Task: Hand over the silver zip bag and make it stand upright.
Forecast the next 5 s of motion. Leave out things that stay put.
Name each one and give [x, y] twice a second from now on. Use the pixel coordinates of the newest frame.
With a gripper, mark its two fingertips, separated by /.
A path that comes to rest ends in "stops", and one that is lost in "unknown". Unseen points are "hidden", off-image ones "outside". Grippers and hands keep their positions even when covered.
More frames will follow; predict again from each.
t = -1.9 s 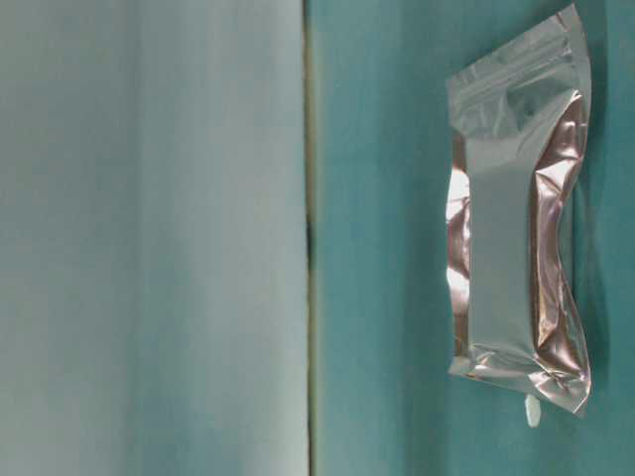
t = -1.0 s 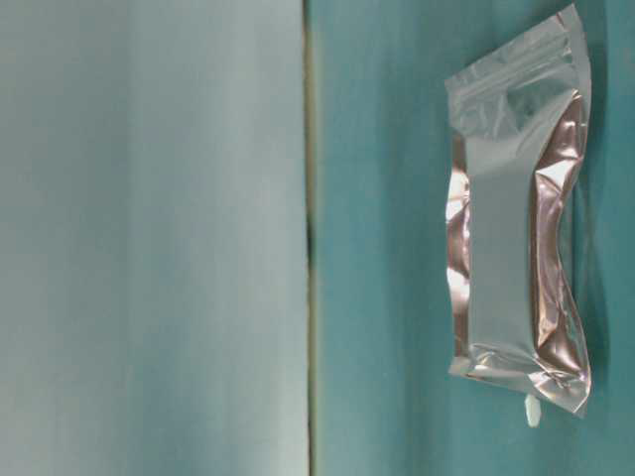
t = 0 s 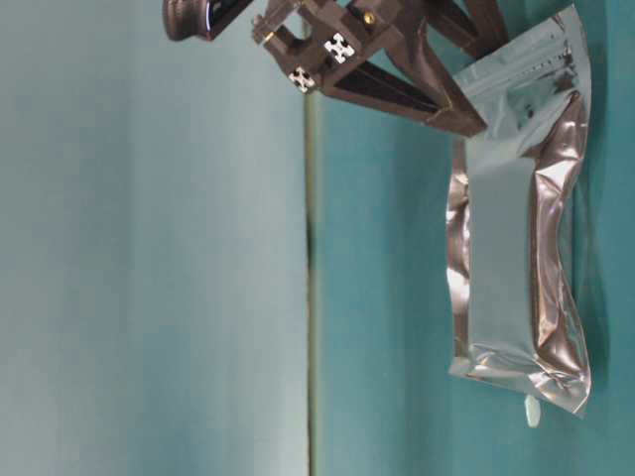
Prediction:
silver zip bag: [518, 220] [504, 232] [483, 242] [302, 198] [316, 189] [331, 204] [345, 219] [348, 223] [348, 228] [352, 238] [352, 234]
left gripper: [480, 129]/[505, 57] [468, 131]/[482, 92] [446, 136]/[450, 129] [209, 194]/[207, 191] [207, 198]/[205, 198] [230, 220]/[227, 220] [252, 242]/[249, 242] [256, 245]/[253, 245] [255, 250]/[252, 250] [263, 262]/[260, 261] [265, 262]/[262, 261]
right gripper: outside outside outside outside outside outside outside outside [396, 335]/[369, 331] [422, 337]/[392, 333] [423, 299]/[390, 307]

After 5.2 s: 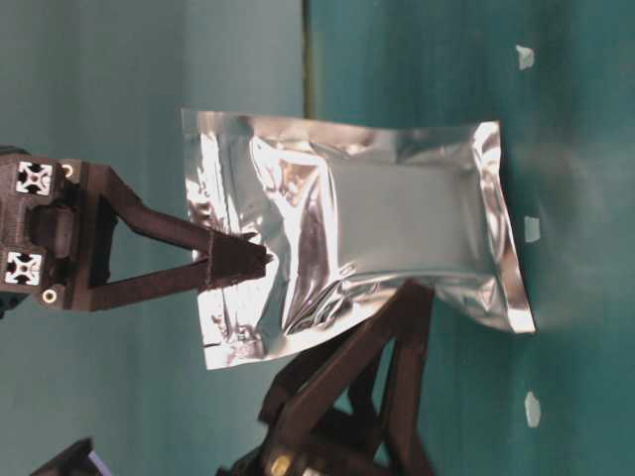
silver zip bag: [351, 232] [350, 223] [350, 225] [358, 226] [361, 231] [355, 239] [352, 248] [350, 247] [349, 243] stops
left gripper: [266, 261]/[263, 260] [266, 264]/[263, 263] [266, 269]/[263, 268] [278, 266]/[274, 265] [280, 266]/[267, 260] [209, 259]/[193, 252] [117, 203]/[107, 199] [82, 123]/[74, 120] [79, 55]/[76, 51] [73, 24]/[78, 18] [73, 27]/[78, 21]
right gripper: [422, 284]/[387, 296] [451, 233]/[414, 248] [457, 220]/[426, 240] [452, 217]/[436, 239] [451, 226]/[438, 245] [453, 236]/[439, 255] [454, 249]/[439, 268] [452, 253]/[436, 271] [449, 251]/[434, 269] stops

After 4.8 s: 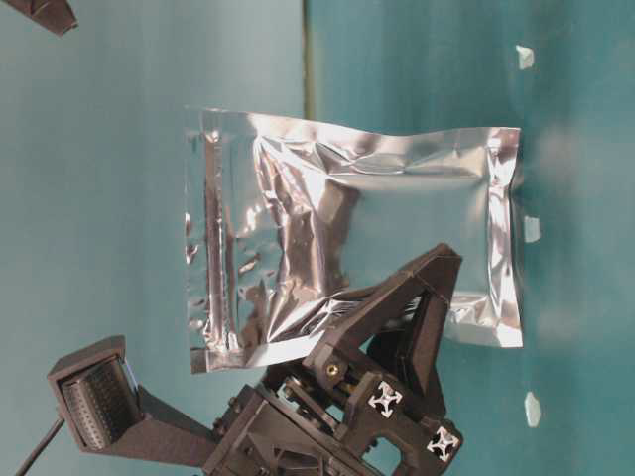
left gripper: [68, 29]/[74, 23] [79, 24]/[85, 18] [83, 23]/[89, 17] [84, 23]/[91, 17] [88, 21]/[95, 15] [90, 20]/[97, 15] [92, 19]/[98, 14] [96, 18]/[103, 13] [101, 17]/[108, 11] [113, 13]/[121, 7] [113, 13]/[121, 7]

